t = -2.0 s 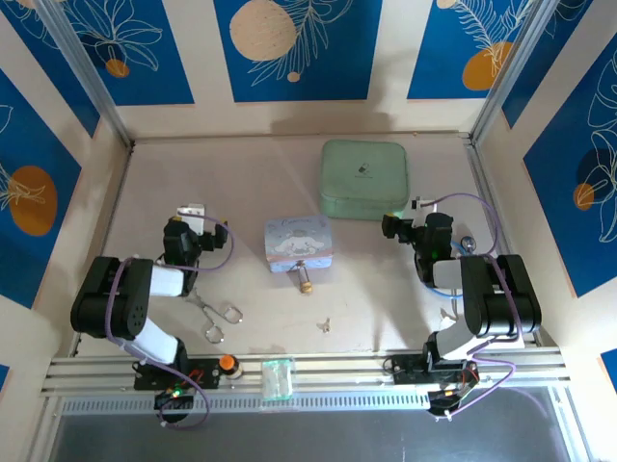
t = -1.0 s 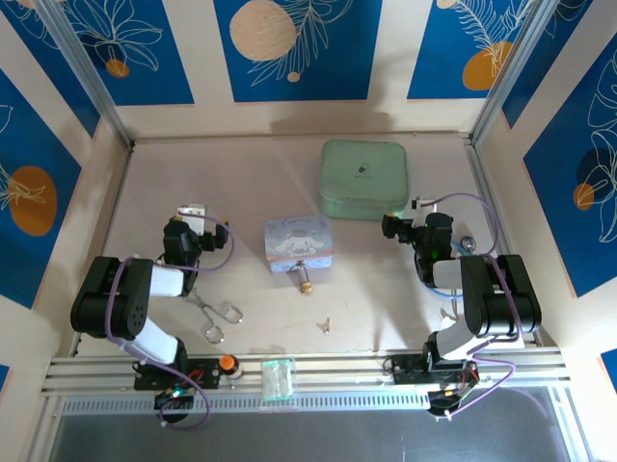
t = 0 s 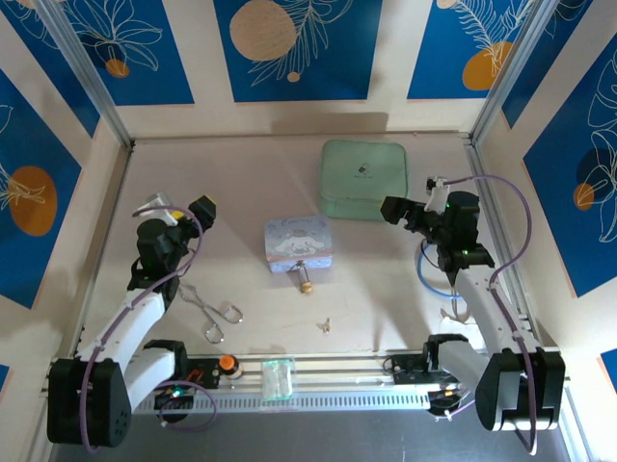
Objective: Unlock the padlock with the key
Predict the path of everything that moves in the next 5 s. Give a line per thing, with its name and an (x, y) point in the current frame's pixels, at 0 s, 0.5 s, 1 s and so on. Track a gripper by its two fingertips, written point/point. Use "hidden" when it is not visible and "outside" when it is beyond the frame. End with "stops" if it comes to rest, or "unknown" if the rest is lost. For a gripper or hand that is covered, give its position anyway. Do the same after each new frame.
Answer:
small metal keys: (326, 326) (326, 326) (326, 326) hidden hidden hidden hidden hidden (342, 330) hidden hidden
robot's left gripper: (180, 211)/(205, 197) (231, 238)/(260, 230) (251, 272)/(280, 267) (254, 277)/(283, 271) (253, 277)/(283, 271) (253, 281)/(282, 274) (254, 282)/(282, 274) (264, 282)/(288, 274) (278, 300)/(292, 283) (291, 300)/(300, 282) (309, 303)/(317, 292)
robot's right gripper: (385, 200)/(412, 205) (337, 270)/(366, 271) (326, 319)/(349, 316) (321, 326)/(338, 323) (329, 330)/(344, 328) (323, 328)/(336, 326) (331, 326)/(335, 326) (336, 323)/(336, 323) (341, 317)/(341, 317) (323, 312)/(323, 312) (313, 311)/(314, 311)

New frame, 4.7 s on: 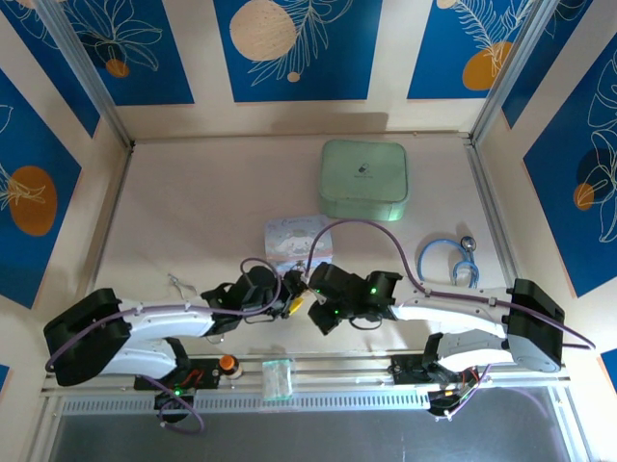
small metal keys: hidden hidden hidden (306, 306) (302, 289) (292, 267) (288, 263) (291, 262) (300, 265) (304, 271) (295, 264)
robot's left gripper: (302, 298)/(311, 284) (312, 306)/(318, 299) (313, 303)/(313, 303) (307, 298)/(307, 298) (301, 272)/(301, 272) (291, 256)/(291, 255) (290, 252)/(290, 252) (287, 255)/(289, 250) (291, 265)/(300, 260) (300, 264)/(300, 264) (296, 261)/(296, 261)
robot's right gripper: (315, 313)/(316, 313) (314, 310)/(314, 310) (313, 310)/(313, 310) (312, 314)/(326, 306) (307, 287)/(315, 290) (292, 266)/(295, 270) (291, 265)/(292, 266) (296, 263)/(296, 264) (303, 270)/(303, 271) (304, 275)/(304, 275) (299, 265)/(302, 270)

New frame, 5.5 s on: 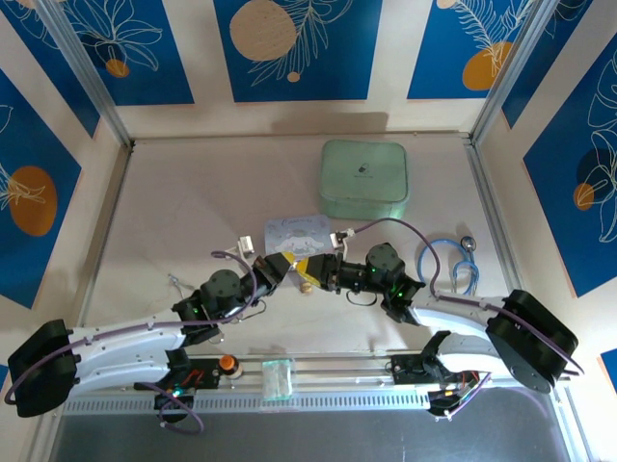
small metal keys: (294, 265) (295, 265) (296, 266) (303, 270) (319, 278) (335, 286) (339, 290) (335, 294) (333, 292) (329, 285) (324, 282)
robot's left gripper: (291, 255)/(291, 255) (291, 255)/(291, 255) (290, 255)/(290, 254) (264, 265)/(284, 251) (282, 279)/(305, 277) (293, 282)/(310, 281) (300, 282)/(310, 281) (310, 283)/(314, 281) (311, 282)/(312, 281) (309, 276)/(310, 275) (308, 272)/(308, 271)
robot's right gripper: (298, 265)/(300, 268) (296, 264)/(296, 265) (296, 264)/(296, 264) (311, 269)/(311, 269) (341, 281)/(342, 281) (344, 289)/(344, 289) (345, 292)/(345, 293) (338, 297)/(338, 298) (338, 298)/(339, 298) (332, 286)/(332, 286) (327, 283)/(328, 283)

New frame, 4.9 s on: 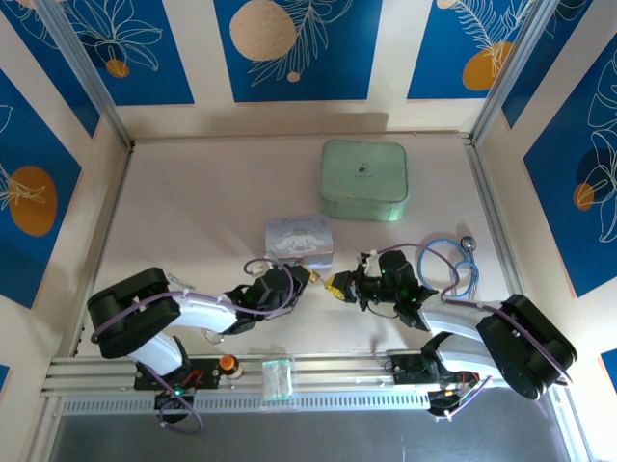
small metal keys: (324, 282) (324, 283) (324, 281) (324, 280) (326, 279) (326, 280) (325, 283) (324, 285) (324, 288) (323, 292) (317, 296)
brass padlock: (308, 272) (309, 269) (309, 269) (311, 269) (313, 271) (314, 274) (313, 275) (312, 277) (312, 281) (310, 284) (306, 286)
robot's left gripper: (308, 273)/(309, 272) (308, 269)/(308, 268) (308, 268)/(309, 267) (311, 269)/(311, 268) (314, 272)/(314, 271) (315, 274)/(315, 273) (314, 276)/(314, 276) (313, 276)/(313, 275) (313, 281)/(314, 280) (310, 285)/(310, 285) (305, 287)/(305, 286)
robot's right gripper: (327, 283)/(327, 283) (329, 286)/(329, 286) (329, 283)/(329, 284) (328, 281)/(329, 282) (328, 280)/(328, 280) (326, 281)/(326, 282) (324, 284)/(324, 285) (324, 285)/(324, 285) (324, 286)/(330, 294) (325, 276)/(351, 280) (319, 297)/(332, 286)

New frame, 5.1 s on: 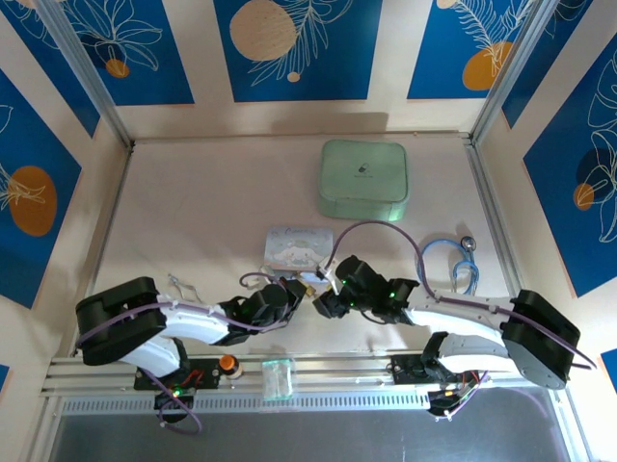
small metal keys: (316, 296) (315, 296) (315, 296) (315, 298) hidden hidden (291, 306) hidden hidden hidden hidden
robot's left gripper: (304, 286)/(305, 286) (304, 287)/(304, 286) (304, 286)/(305, 286) (305, 290)/(307, 286) (308, 291)/(309, 289) (299, 293)/(300, 292) (285, 291)/(287, 290) (280, 292)/(286, 291) (280, 296)/(287, 296) (273, 293)/(279, 294) (279, 296)/(286, 298)
robot's right gripper: (318, 300)/(329, 288) (316, 302)/(322, 295) (317, 294)/(317, 294) (315, 299)/(315, 299) (313, 304)/(318, 300) (314, 292)/(329, 287) (321, 271)/(339, 271) (317, 271)/(335, 271) (316, 270)/(334, 270) (322, 275)/(340, 275) (324, 276)/(342, 276)

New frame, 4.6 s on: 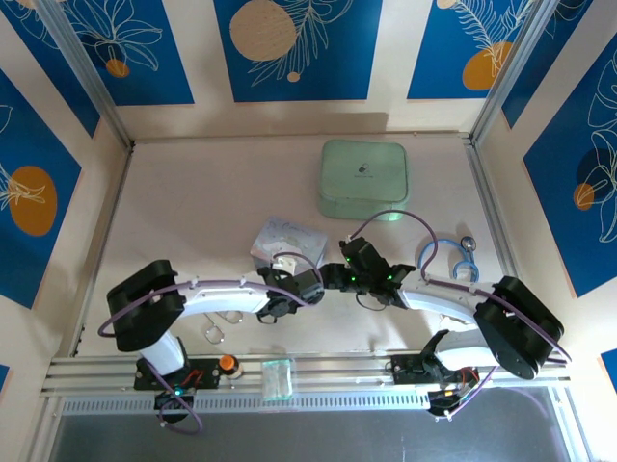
small metal keys: hidden hidden hidden hidden hidden hidden (283, 309) hidden hidden (312, 315) (319, 310)
brass padlock: hidden hidden hidden hidden hidden hidden (285, 295) hidden hidden (308, 298) (315, 295)
light blue tin box: (289, 250) (291, 252) (292, 252) (292, 252) (292, 252) (292, 252) (292, 252) (292, 252) (293, 253) (298, 255) (310, 253)
robot's left gripper: (272, 293)/(279, 294) (280, 296)/(288, 298) (274, 296)/(282, 299) (279, 300)/(290, 304) (279, 298)/(295, 304) (251, 267)/(288, 269) (233, 269)/(267, 266) (229, 275)/(263, 272) (230, 276)/(263, 273) (241, 252)/(276, 262) (277, 255)/(296, 280)
robot's right gripper: (323, 275)/(341, 275) (325, 277)/(343, 278) (327, 281)/(345, 282) (327, 280)/(345, 282) (328, 282)/(346, 283) (319, 291)/(346, 285) (287, 293)/(306, 286) (283, 298)/(299, 293) (289, 297)/(297, 295) (301, 302)/(304, 302) (317, 297)/(320, 296)

